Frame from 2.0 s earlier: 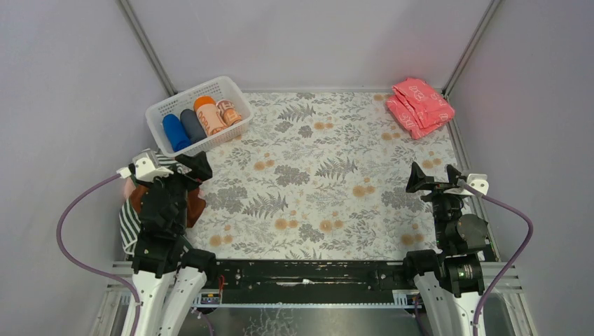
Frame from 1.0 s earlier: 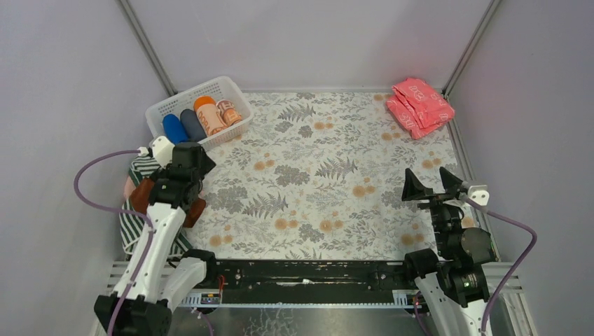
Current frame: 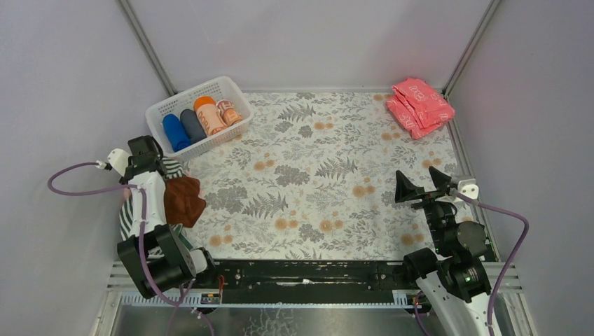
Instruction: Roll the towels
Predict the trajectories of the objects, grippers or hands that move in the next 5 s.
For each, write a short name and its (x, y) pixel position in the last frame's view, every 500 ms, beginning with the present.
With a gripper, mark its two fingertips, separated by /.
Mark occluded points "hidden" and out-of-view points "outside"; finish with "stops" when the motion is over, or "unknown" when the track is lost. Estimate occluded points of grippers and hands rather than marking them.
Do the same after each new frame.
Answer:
brown towel: (173, 201) (178, 187) (231, 163) (340, 158) (361, 181) (360, 182) (342, 179) (326, 183) stops
robot's left gripper: (148, 192)/(151, 187) (150, 168)/(150, 168) (231, 129)/(231, 129) (311, 137)/(321, 138) (300, 179)/(316, 182) (344, 216)/(352, 220) (296, 197)/(297, 197) (258, 182)/(272, 179) (272, 218)/(279, 218) (273, 220)/(280, 220) (273, 218)/(273, 218)
robot's right gripper: (396, 169)/(427, 165) (396, 169)/(426, 166) (394, 169)/(424, 166) (388, 167)/(417, 164) (370, 168)/(396, 171) (371, 178)/(397, 184) (360, 180)/(384, 185) (352, 178)/(376, 181) (355, 177)/(379, 180) stops

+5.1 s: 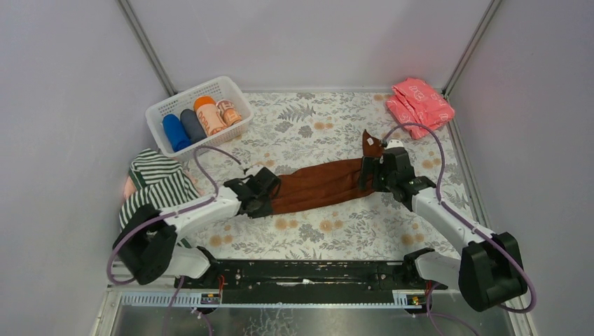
brown towel: (326, 183) (330, 177) (332, 173) (320, 173) (310, 173) (309, 171) (310, 157) (313, 144) (315, 170) stops
robot's left gripper: (266, 214)/(266, 214) (251, 200)/(251, 200) (242, 179)/(242, 179) (227, 170)/(227, 170) (229, 175)/(229, 175) (227, 175)/(227, 175) (222, 124)/(222, 124) (226, 164)/(226, 164) (235, 195)/(235, 195) stops
robot's right gripper: (359, 180)/(384, 182) (385, 167)/(405, 176) (390, 166)/(390, 166) (403, 132)/(414, 135) (390, 159)/(402, 163) (377, 160)/(383, 164) (386, 122)/(386, 122) (394, 143)/(399, 146) (388, 168)/(399, 173) (387, 194)/(397, 200) (388, 196)/(397, 201)

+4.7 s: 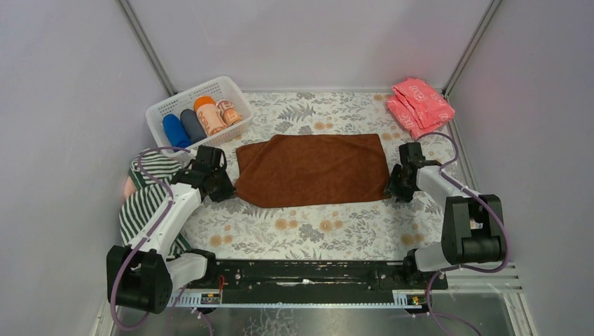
brown towel: (315, 170) (315, 170) (315, 170) (315, 170) (315, 170) (315, 170) (317, 156) (317, 158) (314, 189) (320, 180) (322, 176)
robot's left gripper: (234, 195)/(234, 195) (234, 194)/(234, 194) (234, 194)/(234, 194) (234, 194)/(234, 194) (234, 194)/(234, 194) (234, 193)/(234, 193) (228, 170)/(228, 170) (206, 132)/(206, 132) (214, 162)/(214, 162) (239, 147)/(239, 147) (242, 141)/(242, 141)
robot's right gripper: (386, 196)/(396, 201) (390, 194)/(398, 198) (388, 195)/(395, 199) (388, 194)/(396, 198) (387, 195)/(395, 198) (391, 196)/(391, 196) (404, 166)/(404, 166) (434, 131)/(434, 131) (425, 147)/(425, 147) (405, 139)/(405, 139) (404, 137)/(404, 137)

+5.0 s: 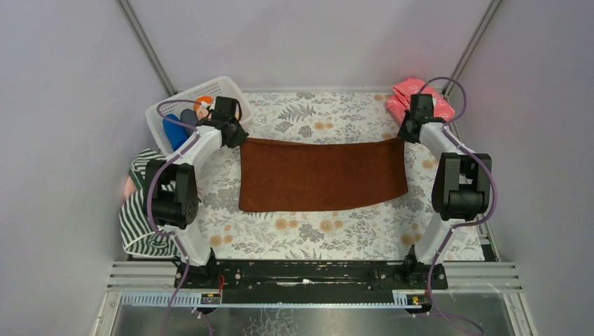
brown towel: (322, 175) (315, 162) (309, 166) (312, 169) (315, 172) (316, 174) (316, 179) (316, 184) (316, 187) stops
robot's left gripper: (242, 140)/(242, 140) (231, 127)/(231, 127) (207, 147)/(207, 147) (215, 160)/(215, 160) (233, 147)/(233, 147) (235, 141)/(235, 141) (237, 158)/(237, 158) (236, 186)/(236, 186) (236, 205)/(236, 205) (234, 203)/(234, 203) (233, 210)/(233, 210)
robot's right gripper: (404, 137)/(404, 137) (405, 121)/(405, 121) (414, 140)/(414, 140) (409, 148)/(409, 148) (396, 137)/(396, 137) (394, 129)/(394, 129) (398, 149)/(398, 149) (402, 177)/(402, 177) (403, 189)/(403, 189) (406, 187)/(406, 187) (405, 195)/(405, 195)

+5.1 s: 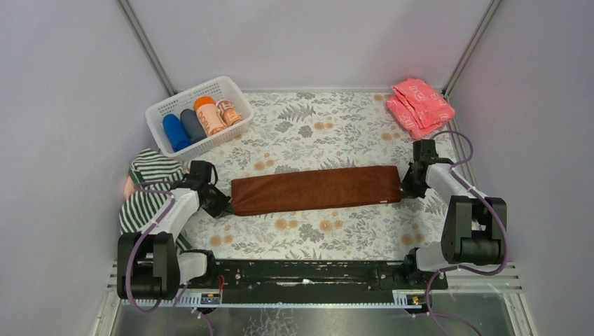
robot's left gripper: (233, 212)/(233, 212) (231, 214)/(231, 214) (227, 216)/(231, 211) (220, 204)/(229, 195) (229, 196)/(237, 189) (242, 188)/(245, 185) (235, 184)/(240, 180) (240, 176)/(245, 171) (241, 176)/(245, 172) (234, 168)/(246, 157) (210, 165)/(234, 154)
robot's right gripper: (405, 196)/(405, 196) (403, 197)/(403, 197) (399, 201)/(403, 203) (396, 186)/(410, 194) (392, 174)/(407, 183) (378, 189)/(391, 198) (380, 187)/(394, 197) (375, 163)/(388, 172) (375, 159)/(388, 168) (385, 154)/(400, 162) (388, 179)/(401, 183)

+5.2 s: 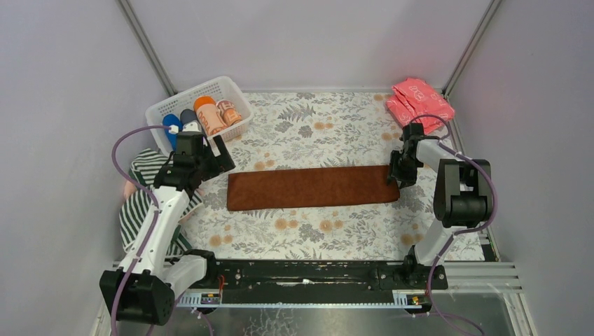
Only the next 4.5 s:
brown towel: (313, 187) (313, 187) (339, 186) (346, 185) (332, 186) (323, 186) (318, 187) (316, 188) stops
robot's right gripper: (388, 184)/(399, 187) (388, 187)/(390, 187) (417, 182)/(417, 182) (410, 165)/(410, 165) (352, 171)/(352, 171) (315, 172)/(315, 172) (297, 174)/(297, 174) (288, 179)/(288, 179) (282, 179)/(282, 179) (274, 187)/(280, 189)

